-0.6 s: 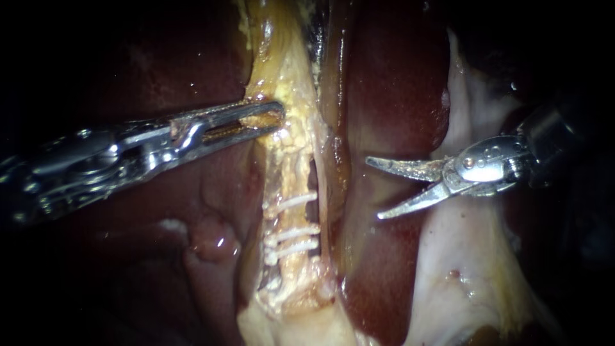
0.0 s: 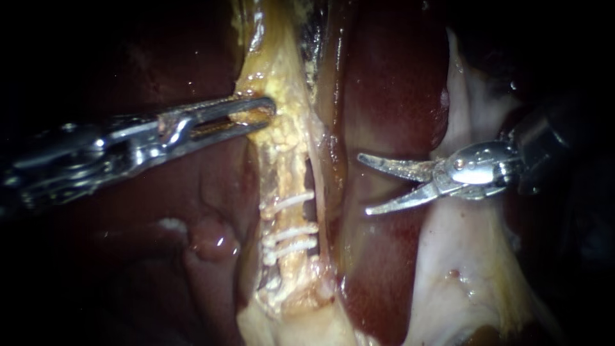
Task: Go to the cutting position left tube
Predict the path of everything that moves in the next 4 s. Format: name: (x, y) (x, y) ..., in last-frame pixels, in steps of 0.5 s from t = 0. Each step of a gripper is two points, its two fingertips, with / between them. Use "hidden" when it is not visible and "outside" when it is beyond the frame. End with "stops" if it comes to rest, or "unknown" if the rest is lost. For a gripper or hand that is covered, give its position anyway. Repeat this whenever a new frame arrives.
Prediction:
yellowish tube with white clips: (286, 195) (274, 195) (263, 196) (259, 198) (255, 200) (252, 201) (250, 201) stops
left gripper: (273, 102)/(271, 117) (248, 96)/(246, 114) (228, 92)/(225, 112) (225, 98)/(222, 117) (222, 102)/(219, 121) (223, 101)/(220, 120) (223, 97)/(219, 118) (224, 92)/(220, 113) (226, 92)/(223, 113)
right gripper: (358, 157)/(366, 211) (323, 183)/(330, 231) (293, 205)/(300, 247) (285, 205)/(293, 244) (278, 207)/(284, 244) (271, 218)/(270, 255) (263, 227)/(252, 269) (228, 229)/(238, 266) (205, 221)/(224, 252)

